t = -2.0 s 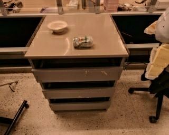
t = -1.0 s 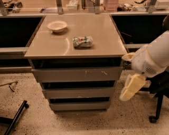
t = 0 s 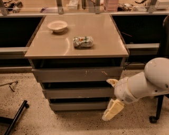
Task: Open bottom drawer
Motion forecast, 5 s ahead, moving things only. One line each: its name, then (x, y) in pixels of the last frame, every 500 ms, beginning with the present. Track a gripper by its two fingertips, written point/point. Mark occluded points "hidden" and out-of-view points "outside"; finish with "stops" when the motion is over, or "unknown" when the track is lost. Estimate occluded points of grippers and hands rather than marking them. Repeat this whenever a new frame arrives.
robot gripper: (107, 81)/(104, 119) (103, 91)/(98, 127) (102, 95)/(97, 129) (97, 101)/(93, 133) (96, 103)/(90, 134) (95, 104)/(89, 134) (95, 105)/(87, 134) (97, 103)/(87, 129) (94, 101)/(85, 126) (93, 99)/(84, 123) (94, 99)/(85, 121)

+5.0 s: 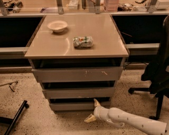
robot gripper: (94, 99)/(85, 121) (92, 100)/(83, 121) (90, 100)/(82, 120) (90, 99)/(81, 118) (89, 99)/(81, 118) (89, 99)/(80, 117) (89, 99)/(80, 118) (89, 99)/(80, 118) (88, 102)/(79, 121) (88, 102)/(79, 121) (88, 104)/(78, 123)

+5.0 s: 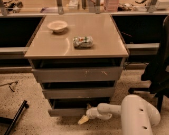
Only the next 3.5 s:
gray drawer: (80, 108) (80, 109) (80, 110) (80, 110) (80, 111) (80, 112) (80, 114) (79, 115)
robot gripper: (88, 104)/(78, 123) (87, 106)/(79, 125) (87, 107)/(79, 126) (87, 108)/(78, 127) (88, 109)/(79, 128) (88, 111)/(79, 131) (88, 113)/(79, 133) (88, 117)/(78, 134)

